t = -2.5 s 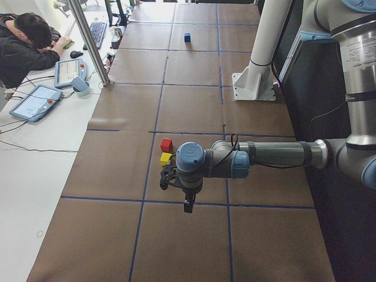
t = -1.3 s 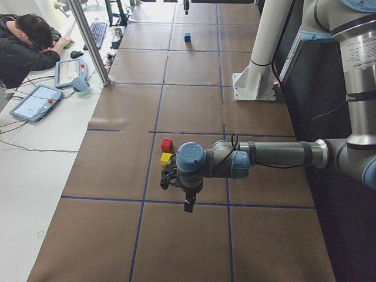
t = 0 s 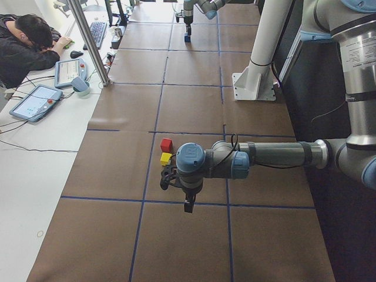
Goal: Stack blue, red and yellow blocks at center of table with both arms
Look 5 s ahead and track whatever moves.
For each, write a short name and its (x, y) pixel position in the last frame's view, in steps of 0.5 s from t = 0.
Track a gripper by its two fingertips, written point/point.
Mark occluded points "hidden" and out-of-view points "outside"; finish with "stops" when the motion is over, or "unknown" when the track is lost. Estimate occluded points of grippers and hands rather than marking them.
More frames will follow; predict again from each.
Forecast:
blue block: (187, 38) (187, 38) (184, 43) (179, 52) (176, 61) (178, 70) (180, 79) (181, 82) stops
robot's right gripper: (189, 41)/(188, 35) (187, 43)/(187, 39) (186, 43)/(185, 40) (179, 51)/(179, 47) (175, 70)/(175, 66) (178, 85)/(179, 81) (180, 87)/(181, 82) (180, 87)/(181, 81) (175, 82)/(177, 75) (164, 65)/(166, 58) (164, 42)/(164, 36)

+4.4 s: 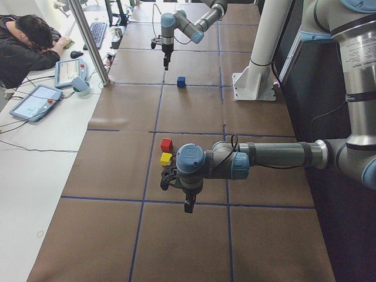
red block: (166, 145) (166, 145) (166, 145) (166, 145) (166, 145) (166, 145) (166, 145) (166, 145) (166, 145) (167, 143) (168, 134)
robot's left gripper: (191, 208)/(195, 187) (190, 208)/(195, 187) (189, 207)/(193, 186) (167, 191)/(174, 172) (153, 164)/(162, 147) (159, 146)/(167, 131) (156, 146)/(163, 133) (161, 146)/(166, 133) (165, 148)/(169, 135) (165, 149)/(169, 139) (164, 141)/(167, 133)
robot's right gripper: (166, 71)/(168, 63) (163, 49)/(163, 42) (168, 26)/(166, 21) (183, 8)/(181, 4) (190, 2)/outside stops

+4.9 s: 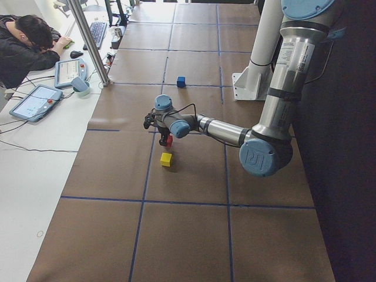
red block: (167, 140) (171, 117) (175, 94) (179, 77) stops
robot's left gripper: (165, 145)/(168, 137) (161, 124)/(163, 117) (168, 98)/(169, 91) (180, 80)/(180, 74) (182, 79)/(182, 74) (181, 79)/(181, 74) (181, 80)/(181, 75) (181, 80)/(181, 74) (180, 80)/(181, 75) (180, 80)/(180, 74) (178, 78)/(178, 69)

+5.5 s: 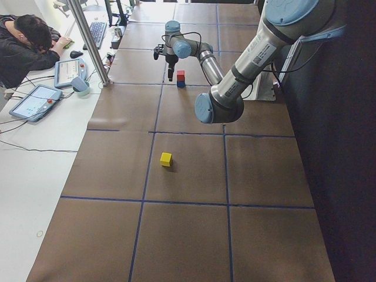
yellow block: (166, 159) (166, 159) (166, 159) (166, 159) (166, 158) (165, 155) (164, 151) (163, 127) (164, 93) (173, 66) (176, 66)
robot's left gripper: (171, 82)/(173, 73) (164, 106)/(168, 95) (162, 149)/(167, 136) (162, 167)/(167, 153) (166, 167)/(169, 153) (168, 167)/(172, 153) (167, 161)/(169, 153) (160, 135)/(162, 128) (168, 94)/(169, 88) (175, 71)/(176, 66) (179, 72)/(179, 66)

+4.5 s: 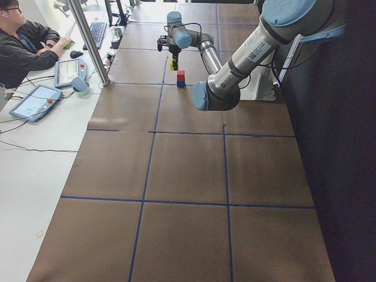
yellow block: (174, 65) (176, 66) (179, 67) stops
robot's left gripper: (175, 71)/(176, 66) (179, 72)/(179, 67) (181, 73)/(181, 68) (182, 74)/(181, 69) (182, 75)/(181, 70) (182, 75)/(182, 69) (182, 74)/(182, 69) (181, 75)/(181, 67) (180, 71)/(180, 62) (171, 80)/(173, 71) (154, 118)/(160, 105)

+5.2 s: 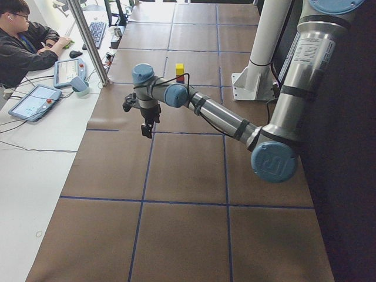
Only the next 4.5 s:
robot's left gripper: (151, 137)/(158, 123) (162, 177)/(168, 159) (173, 197)/(177, 177) (178, 204)/(182, 183) stops

